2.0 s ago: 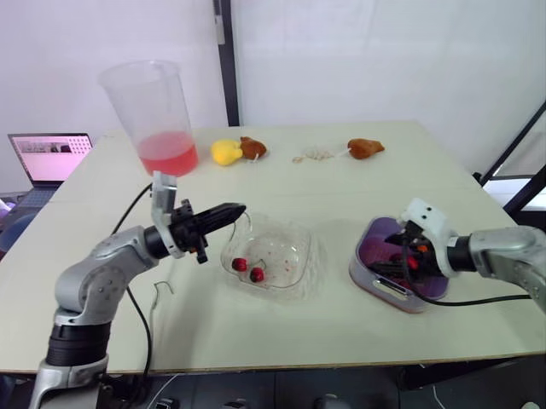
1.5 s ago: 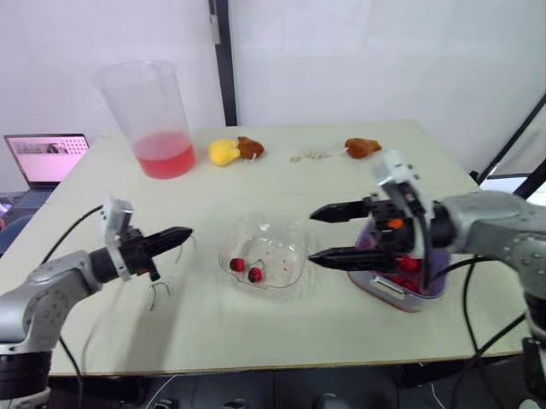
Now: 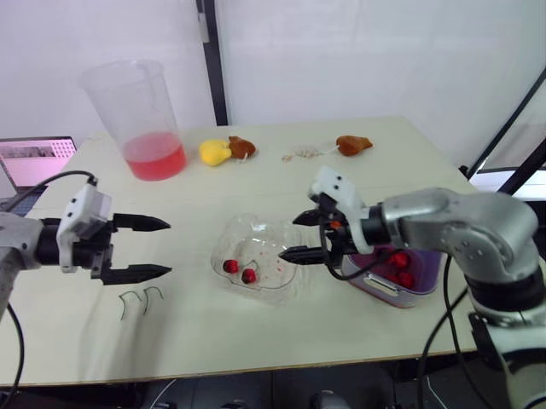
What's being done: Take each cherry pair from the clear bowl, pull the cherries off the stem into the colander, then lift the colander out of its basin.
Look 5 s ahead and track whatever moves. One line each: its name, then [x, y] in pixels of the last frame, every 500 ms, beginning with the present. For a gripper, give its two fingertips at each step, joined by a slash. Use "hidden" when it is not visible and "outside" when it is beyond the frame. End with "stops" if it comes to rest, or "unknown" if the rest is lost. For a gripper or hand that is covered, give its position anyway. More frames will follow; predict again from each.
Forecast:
red cherry: [248, 276] [248, 276] [247, 276] [245, 279] [250, 278] [255, 276] [259, 274] [263, 275] [264, 275] [264, 275] [266, 262]
red cherry: [230, 266] [230, 266] [228, 267] [227, 268] [233, 268] [240, 267] [243, 266] [242, 265] [243, 265] [244, 264] [247, 270]
left gripper: [171, 227]/[172, 269] [194, 213]/[199, 255] [189, 213]/[198, 251] [189, 210]/[199, 249] [191, 210]/[200, 248] [192, 210]/[201, 248] [197, 211]/[206, 249] [204, 212]/[212, 249] stops
right gripper: [292, 222]/[278, 255] [258, 244]/[243, 269] [251, 260]/[241, 277] [248, 266]/[238, 281] [252, 265]/[243, 282] [255, 264]/[248, 282] [259, 263]/[253, 280] [263, 257]/[254, 274] [265, 258]/[254, 274] [264, 266]/[257, 279] [264, 258]/[258, 270]

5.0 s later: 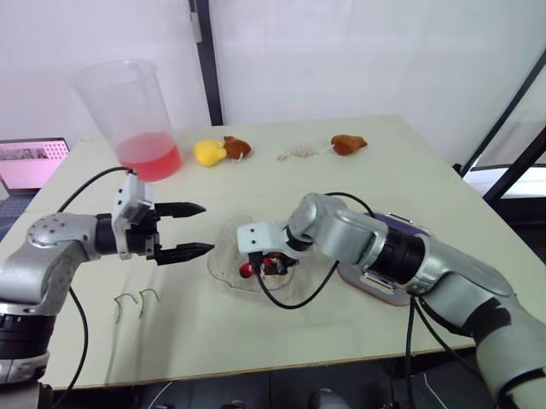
red cherry: [266, 262] [235, 216] [263, 189] [260, 186] [257, 183] [256, 181] [258, 183] [260, 198] [265, 216] [268, 215] [272, 213]
red cherry: [247, 270] [211, 228] [245, 188] [241, 187] [237, 186] [235, 185] [236, 187] [238, 202] [242, 219] [244, 219] [247, 219]
green forked cherry stem: hidden [224, 209] [257, 171] [254, 170] [252, 169] [252, 168] [252, 169] [255, 181] [261, 199] [264, 199] [267, 199]
left gripper: [206, 210]/[215, 246] [202, 180]/[215, 210] [216, 148]/[229, 167] [232, 151]/[242, 164] [248, 153]/[254, 161] [259, 154]/[262, 158] [260, 156]/[262, 158] [263, 170]/[265, 173] [269, 188]/[272, 191] [272, 188]/[275, 190] [275, 188]/[278, 190]
right gripper: [264, 258]/[258, 270] [234, 205]/[232, 220] [258, 181]/[258, 197] [256, 177]/[255, 194] [254, 174]/[252, 190] [253, 173]/[252, 190] [288, 161]/[271, 183] [328, 167]/[293, 190] [306, 208]/[281, 219] [293, 207]/[272, 216] [281, 206]/[263, 212]

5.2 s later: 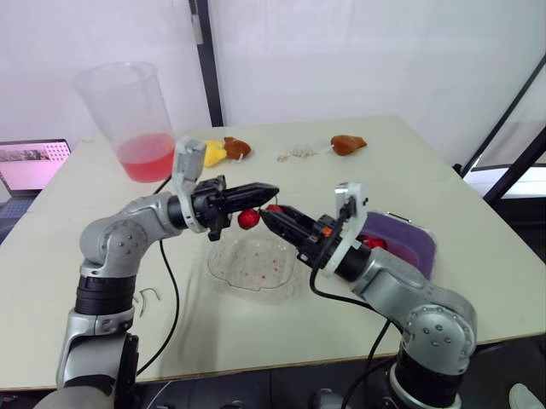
red cherry: [273, 213] [301, 220] [329, 226] [364, 241] [410, 269] hidden hidden hidden hidden hidden [404, 262]
red cherry: [248, 219] [248, 218] [248, 218] [247, 217] [245, 216] [253, 213] [259, 212] [259, 212] [260, 217] [265, 238] [351, 244]
green forked cherry stem: [124, 304] [128, 302] [132, 300] [134, 298] [134, 298] hidden hidden hidden hidden hidden [132, 299]
left gripper: [276, 187]/[279, 190] [276, 187]/[278, 190] [275, 187]/[278, 190] [273, 186]/[276, 189] [270, 184]/[272, 187] [278, 180]/[281, 183] [284, 178]/[287, 181] [285, 183]/[287, 185] [285, 187]/[287, 190] [285, 185]/[288, 189] [272, 186]/[274, 189]
right gripper: [276, 205]/[259, 210] [304, 212]/[288, 218] [332, 219]/[316, 226] [368, 224]/[349, 236] [416, 226]/[388, 247] [328, 211]/[303, 230] [267, 202]/[247, 216] [259, 205]/[245, 215] [257, 211]/[245, 218] [265, 231]/[253, 240] [353, 236]/[339, 247]

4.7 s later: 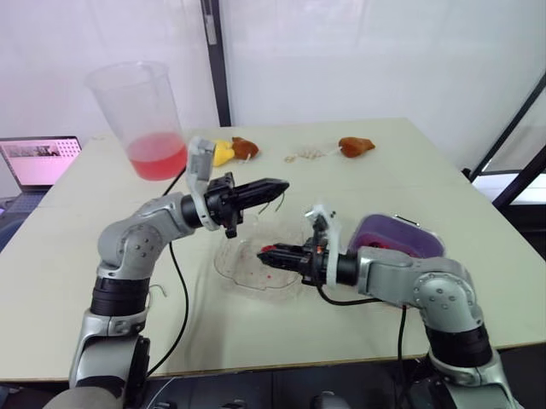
red cherry: hidden [404, 262] [411, 264] [413, 266] [414, 267] [414, 267] [414, 267] [414, 267] [415, 267] [418, 268] hidden
red cherry: [269, 252] [406, 238] [381, 254] [384, 258] [386, 259] [386, 259] [386, 259] [386, 259] [388, 260] [391, 261] hidden
green forked cherry stem: [272, 199] [249, 206] [226, 217] [162, 270] [132, 293] [127, 296] [125, 297] [127, 297] [130, 297] hidden hidden
red cherry: hidden [377, 251] [366, 256] [365, 255] [364, 254] [364, 254] [364, 254] [364, 254] [366, 254] stops
left gripper: [287, 181]/[289, 184] [262, 189]/[264, 192] [239, 201]/[241, 204] [177, 252]/[179, 254] [140, 276]/[154, 281] [170, 244]/[185, 264] [233, 201]/[235, 238] [291, 209]/[285, 252] [291, 207]/[291, 247] [285, 205]/[294, 244] [285, 207]/[295, 246]
right gripper: [270, 245]/[257, 255] [408, 231]/[393, 242] [388, 240]/[369, 263] [329, 217]/[327, 255] [303, 207]/[306, 250] [312, 213]/[309, 254] [354, 234]/[340, 271] [494, 298]/[457, 319] [454, 265]/[425, 297] [406, 266]/[385, 301] [386, 280]/[374, 302]

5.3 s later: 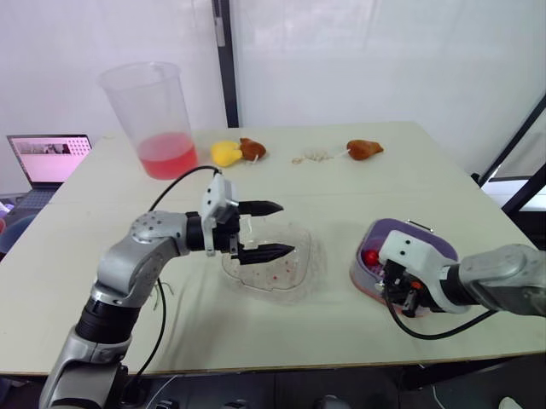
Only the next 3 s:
red cherry: hidden hidden [407, 241] [406, 242] [385, 223] [343, 177] hidden
purple colander: [406, 262] [413, 251] [416, 243] [415, 243] [392, 221] [341, 176] [324, 199]
red cherry: [371, 257] [380, 246] [384, 237] [383, 238] [363, 220] [318, 184] [305, 209]
left gripper: [284, 209]/[295, 248] [284, 208]/[295, 247] [284, 207]/[295, 247] [285, 206]/[296, 246] [274, 203]/[286, 241] [244, 205]/[262, 236] [224, 214]/[246, 244]
right gripper: [384, 282]/[380, 291] [393, 274]/[389, 283] [398, 268]/[395, 277] [397, 269]/[394, 278] [377, 246]/[373, 255] [333, 199]/[329, 207] [318, 219]/[316, 225]

